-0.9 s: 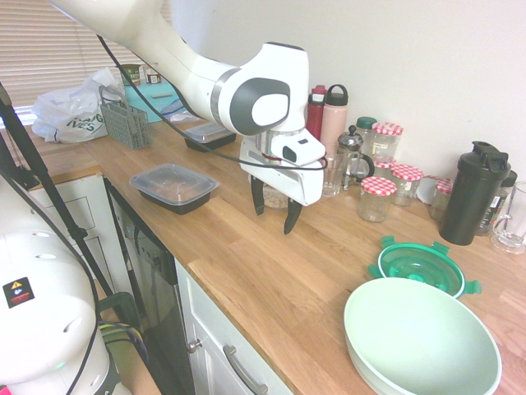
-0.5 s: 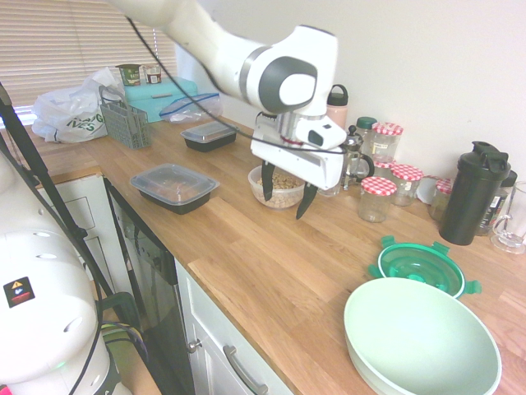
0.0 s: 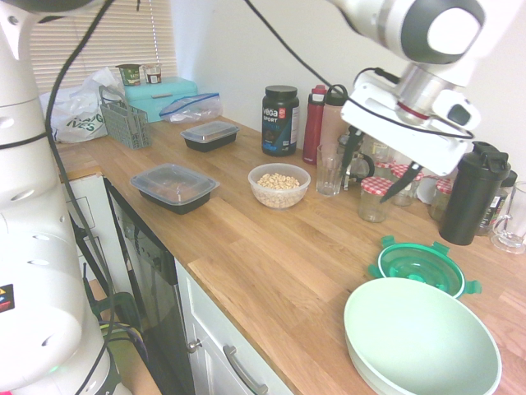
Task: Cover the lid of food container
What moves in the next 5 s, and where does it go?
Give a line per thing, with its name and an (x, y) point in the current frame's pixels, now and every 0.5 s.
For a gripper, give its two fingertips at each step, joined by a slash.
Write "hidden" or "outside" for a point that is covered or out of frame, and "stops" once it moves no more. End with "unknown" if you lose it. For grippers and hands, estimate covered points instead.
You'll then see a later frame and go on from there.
green round lid with white handle: (422, 271) (422, 271) (422, 271) (422, 271) (421, 271) (419, 270) (417, 269) (415, 267) (410, 262) (410, 250) (417, 222)
gripper: (337, 186)/(303, 167) (406, 235)/(374, 204) (445, 261)/(415, 226) (429, 280)/(405, 246) (417, 278)/(395, 243) (400, 280)/(383, 243) (398, 276)/(383, 239) (398, 276)/(388, 246) (393, 269)/(387, 253) (391, 259)/(390, 258) (404, 225)/(404, 225)

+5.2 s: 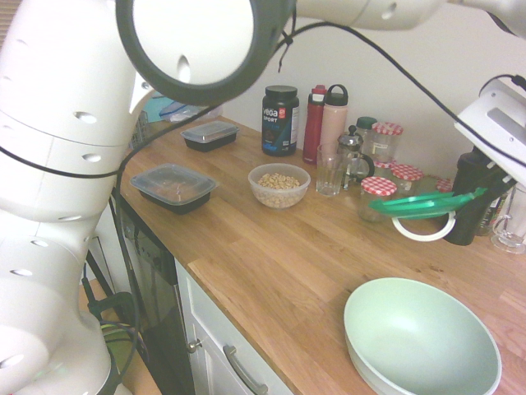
green round lid with white handle: (420, 206) (371, 136) (347, 147) (334, 149) (306, 153) (295, 154) (288, 156) (281, 158) (277, 164) (273, 169) (270, 173)
gripper: (410, 203)/(410, 203) (363, 113)/(363, 113) (330, 113)/(330, 113) (309, 116)/(309, 116) (269, 120)/(269, 120) (258, 120)/(258, 120) (257, 121)/(257, 121) (250, 126)/(250, 126) (245, 129)/(245, 129) (229, 137)/(224, 146) (209, 126)/(196, 136)

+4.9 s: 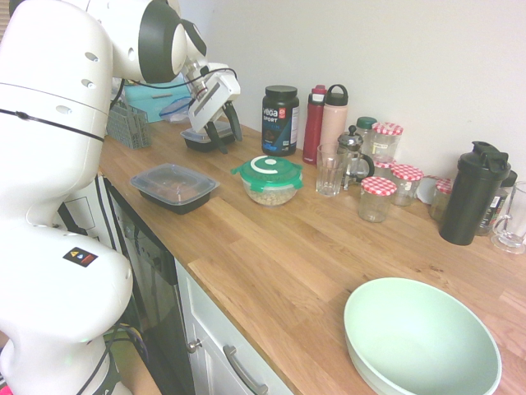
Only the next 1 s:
gripper: (211, 132)/(201, 143) (230, 121)/(208, 123) (260, 138)/(232, 131)

